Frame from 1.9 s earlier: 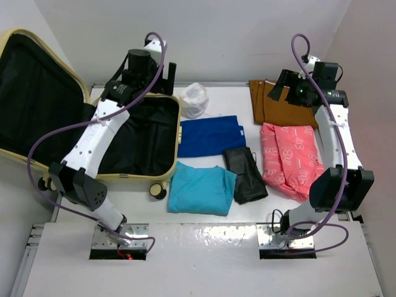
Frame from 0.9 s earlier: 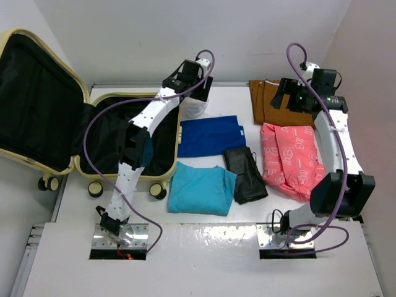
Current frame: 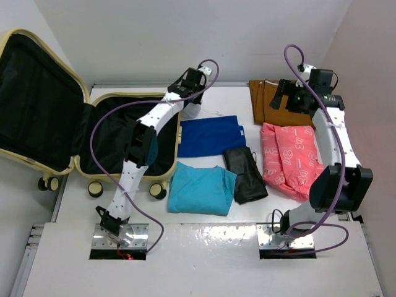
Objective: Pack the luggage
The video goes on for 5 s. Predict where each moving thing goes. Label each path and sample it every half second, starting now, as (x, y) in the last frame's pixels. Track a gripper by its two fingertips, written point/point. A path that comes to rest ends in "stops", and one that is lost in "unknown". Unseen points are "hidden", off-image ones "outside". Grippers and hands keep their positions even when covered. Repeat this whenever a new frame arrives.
white drawstring bag: (191, 102) (193, 74) (143, 91) (118, 110) (115, 118) (113, 115) stops
robot's left gripper: (196, 97)/(196, 97) (196, 67)/(196, 67) (126, 70)/(126, 70) (123, 110)/(123, 110) (117, 110)/(117, 110) (118, 104)/(118, 104) (112, 98)/(112, 98) (112, 106)/(122, 107) (109, 97)/(124, 99) (109, 77)/(127, 79) (121, 89)/(141, 92)
robot's right gripper: (272, 104)/(293, 107) (271, 104)/(291, 107) (254, 108)/(273, 110) (235, 113)/(253, 112) (236, 115)/(255, 112) (237, 117)/(256, 114) (237, 117)/(256, 114) (237, 118)/(256, 114) (236, 119)/(254, 115) (247, 112)/(268, 110) (260, 103)/(280, 104)

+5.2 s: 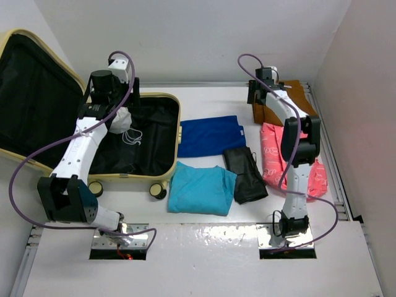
brown folded garment: (283, 104) (284, 104) (285, 103) (279, 100) (248, 92) (205, 87) (166, 98) (165, 130) (151, 145) (145, 150) (145, 148)
robot's left gripper: (118, 91)/(138, 94) (114, 92)/(134, 95) (109, 96)/(129, 98) (112, 99)/(132, 99) (106, 101)/(125, 100) (101, 103)/(120, 101) (84, 103)/(103, 96) (69, 105)/(87, 96) (70, 110)/(88, 102) (73, 114)/(91, 107) (75, 116)/(93, 109)
robot's right gripper: (257, 101)/(276, 103) (254, 111)/(272, 112) (262, 112)/(266, 113) (262, 101)/(263, 101) (241, 89)/(241, 89) (214, 83)/(215, 83) (179, 92)/(180, 92) (164, 143)/(164, 143) (142, 160)/(142, 159) (151, 174)/(151, 173) (151, 161)/(151, 160)

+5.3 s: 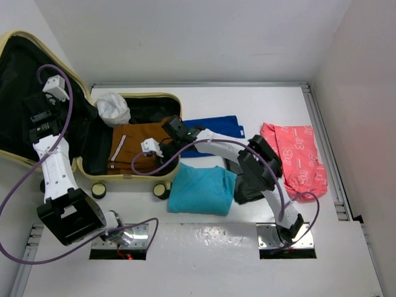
pink patterned garment: (293, 161) (293, 161) (293, 161) (293, 162) (286, 157) (245, 113) (177, 117) (152, 147) (136, 159) stops
robot's left gripper: (78, 114)/(96, 109) (89, 107)/(107, 105) (120, 100)/(139, 103) (115, 102)/(135, 104) (111, 102)/(131, 103) (101, 102)/(122, 101) (71, 100)/(94, 92) (50, 108)/(73, 95) (54, 111)/(78, 99) (99, 123)/(117, 121) (111, 140)/(128, 138)
robot's right gripper: (161, 169)/(159, 162) (159, 120)/(164, 103) (265, 139)/(286, 140) (266, 149)/(286, 151) (271, 154)/(274, 154) (265, 124)/(265, 124) (185, 111)/(185, 111) (141, 146)/(141, 146) (119, 161)/(124, 155) (150, 120)/(163, 112) (179, 147)/(192, 146)

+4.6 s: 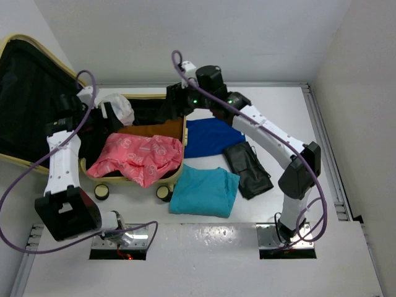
robot's left gripper: (104, 126)/(122, 124) (111, 141)/(128, 139) (113, 143)/(129, 140) (111, 143)/(128, 140) (111, 144)/(128, 141) (110, 144)/(127, 141) (104, 143)/(121, 138) (100, 134)/(118, 131) (118, 144)/(125, 147) (120, 155)/(122, 155) (121, 164)/(122, 165)
robot's right gripper: (159, 113)/(172, 107) (179, 148)/(192, 147) (175, 148)/(184, 145) (179, 152)/(186, 151) (175, 148)/(177, 148) (177, 148)/(177, 148) (165, 125)/(165, 125) (174, 137)/(182, 130) (174, 113)/(174, 113) (163, 160)/(163, 160) (170, 171)/(170, 171)

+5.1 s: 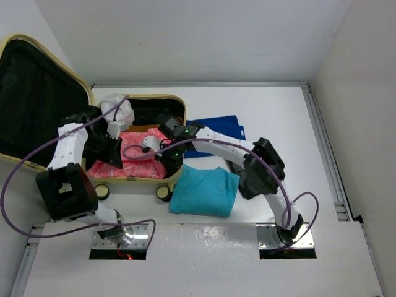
turquoise folded shirt: (204, 191) (204, 191) (204, 191) (204, 191) (204, 191) (207, 189) (209, 173) (172, 72) (151, 111) (154, 113) (162, 114)
robot's left gripper: (121, 166)/(122, 166) (121, 165)/(122, 165) (109, 117)/(124, 124) (183, 133)/(186, 154) (210, 172)/(207, 192) (213, 171)/(213, 188) (216, 165)/(216, 166) (167, 67)/(169, 68) (155, 116)/(156, 117) (159, 114)/(162, 116) (177, 121)/(178, 130)
robot's right gripper: (169, 169)/(169, 169) (167, 163)/(167, 163) (176, 143)/(182, 130) (245, 121)/(262, 123) (264, 129)/(281, 135) (265, 131)/(281, 136) (265, 125)/(279, 129) (257, 119)/(269, 123) (243, 111)/(255, 113) stops

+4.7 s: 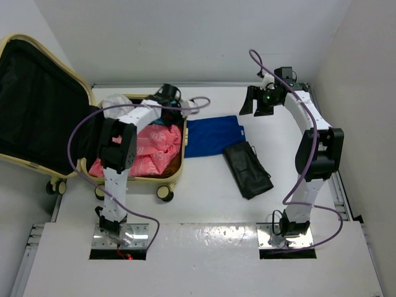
dark blue folded cloth: (212, 136) (215, 137) (215, 137) (215, 137) (215, 137) (215, 137) (215, 137) (215, 137) (216, 137) (217, 136) (191, 127)
robot's left gripper: (172, 121)/(173, 124) (171, 117)/(175, 127) (153, 97)/(162, 108) (172, 96)/(177, 100) (173, 112)/(178, 116) (170, 110)/(181, 115) (179, 69)/(190, 82) (211, 133)/(214, 146) (207, 135)/(211, 148) (214, 139)/(214, 140) (192, 77)/(193, 77)
robot's right gripper: (241, 113)/(254, 115) (241, 113)/(254, 114) (241, 113)/(254, 114) (239, 114)/(252, 115) (239, 115)/(253, 116) (238, 112)/(252, 113) (236, 113)/(250, 114) (253, 118)/(268, 121) (257, 119)/(272, 122) (258, 115)/(272, 118) (254, 113)/(268, 117)

